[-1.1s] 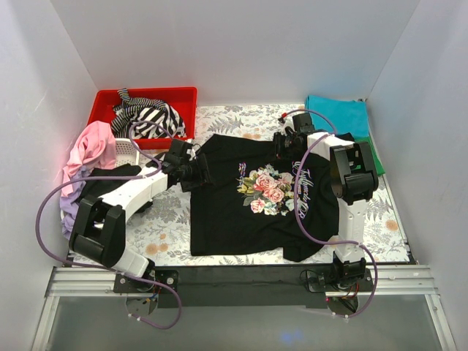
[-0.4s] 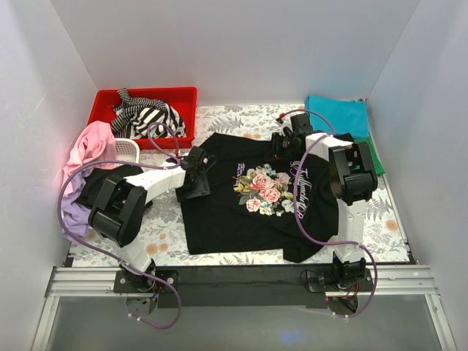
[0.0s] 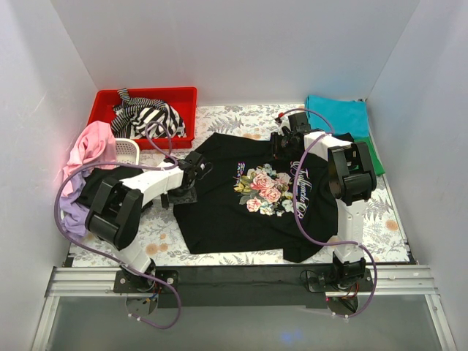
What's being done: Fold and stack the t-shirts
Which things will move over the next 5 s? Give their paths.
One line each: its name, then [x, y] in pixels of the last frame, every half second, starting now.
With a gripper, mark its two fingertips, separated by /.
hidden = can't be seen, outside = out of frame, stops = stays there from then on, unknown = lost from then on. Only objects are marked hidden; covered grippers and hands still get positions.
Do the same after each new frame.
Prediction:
robot's left gripper: [167, 207]/[183, 205] [176, 197]/[192, 194] [194, 215]/[208, 212] [188, 232]/[203, 230] [165, 235]/[181, 231] [209, 181]/[225, 178] [214, 144]/[229, 142] [214, 143]/[228, 142] [210, 140]/[222, 140] [215, 138]/[215, 138] [211, 138]/[211, 138]
robot's right gripper: [264, 160]/[268, 161] [264, 160]/[268, 161] [265, 161]/[269, 162] [265, 161]/[270, 162] [265, 161]/[269, 162] [266, 162]/[271, 163] [271, 164]/[276, 164] [269, 149]/[274, 148] [277, 142]/[283, 141] [293, 144]/[299, 144] [330, 147]/[341, 150]

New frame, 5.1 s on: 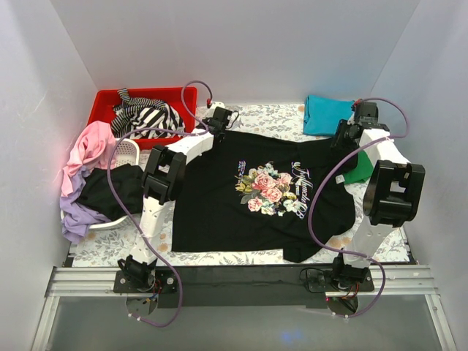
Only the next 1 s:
robot's right gripper: [332, 148]/[343, 151] [347, 159]/[358, 165] [344, 162]/[350, 166]

